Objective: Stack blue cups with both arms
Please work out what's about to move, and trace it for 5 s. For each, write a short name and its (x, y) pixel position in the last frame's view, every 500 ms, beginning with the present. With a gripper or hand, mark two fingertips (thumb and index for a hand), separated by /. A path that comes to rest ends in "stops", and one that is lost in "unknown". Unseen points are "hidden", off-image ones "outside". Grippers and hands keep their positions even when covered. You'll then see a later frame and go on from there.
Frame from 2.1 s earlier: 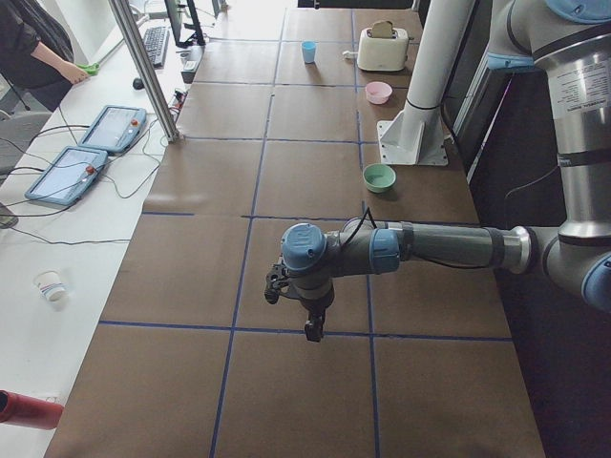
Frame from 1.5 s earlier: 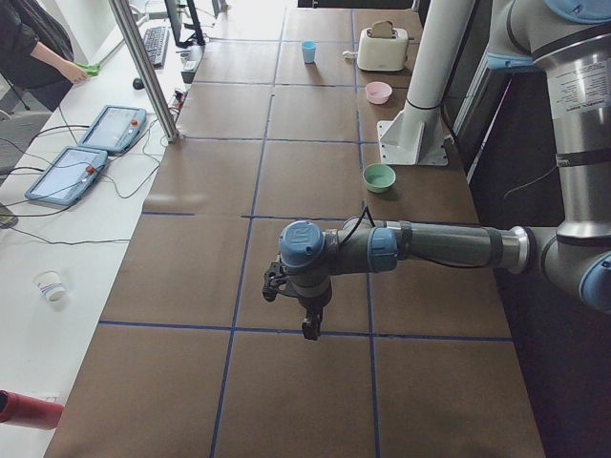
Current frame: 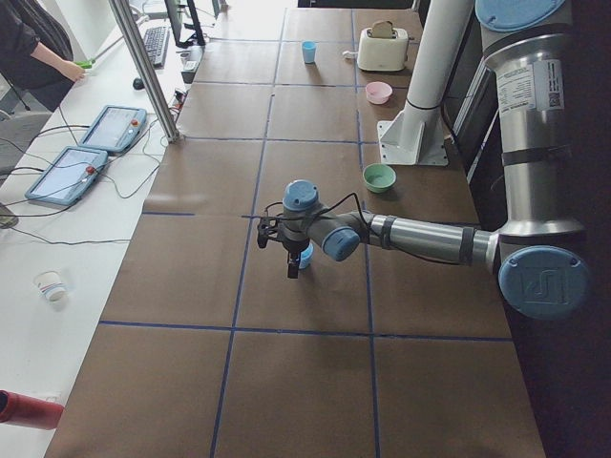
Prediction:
light blue cup: (304, 254) (303, 247) (303, 240) (299, 213) (291, 163) (295, 137) hidden hidden hidden hidden (300, 135)
left gripper: (292, 278)/(295, 268) (296, 267)/(298, 259) (299, 256)/(301, 249) (298, 224)/(299, 219) (291, 171)/(291, 165) (297, 144)/(297, 138) (294, 153)/(292, 147) (284, 176)/(281, 170) (274, 199)/(269, 193) (276, 249)/(274, 243) (288, 319)/(290, 312)

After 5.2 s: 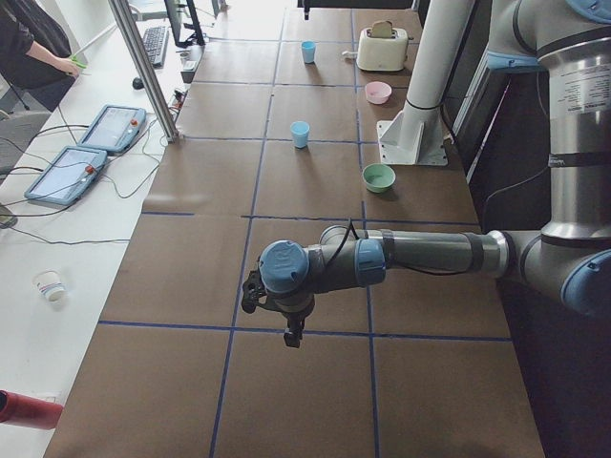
light blue cup: (308, 52) (308, 52) (308, 52) (308, 52) (308, 52) (306, 54) (296, 67) (298, 84) (300, 102) (301, 117) (300, 124)
right gripper: (306, 20)/(306, 17) (306, 37)/(306, 33) (307, 42)/(307, 38) (308, 46)/(308, 42) (308, 48)/(308, 44) (306, 49)/(306, 46) (296, 61)/(297, 57) (298, 79)/(300, 75) (300, 97)/(302, 93) (300, 109)/(302, 104) (296, 107)/(298, 102)
person's hand: (76, 63)/(83, 68) (76, 62)/(81, 67) (73, 64)/(78, 69) (71, 66)/(76, 72) (69, 67)/(74, 74) (68, 68)/(74, 75) (65, 76)/(70, 82) (47, 86)/(51, 93) (29, 97)/(32, 104) (15, 100)/(17, 108) (12, 88)/(12, 96)

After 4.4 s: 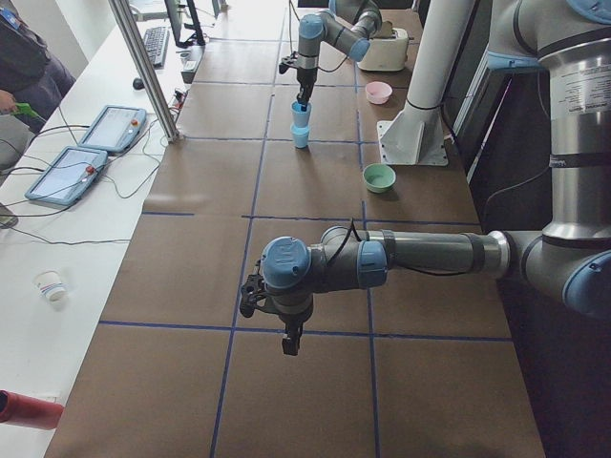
light blue cup: (301, 114) (300, 122) (300, 129) stops
left gripper: (289, 355)/(292, 347) (289, 355)/(292, 348) (289, 356)/(292, 348) (291, 359)/(293, 351) (292, 363)/(295, 356) (293, 366)/(296, 358) stops
right gripper: (302, 110)/(304, 105) (297, 108)/(299, 102) (293, 105)/(294, 100) (294, 75)/(295, 70) (297, 36)/(298, 32) (301, 16)/(302, 12) (308, 14)/(308, 10) (314, 11)/(314, 8) stops
person's hand: (16, 104)/(18, 112) (13, 92)/(13, 99) (10, 79)/(8, 87) (9, 76)/(6, 83) (8, 75)/(5, 82) (7, 74)/(4, 81) (6, 72)/(3, 80) (4, 71)/(2, 79) (6, 71)/(3, 79) stops

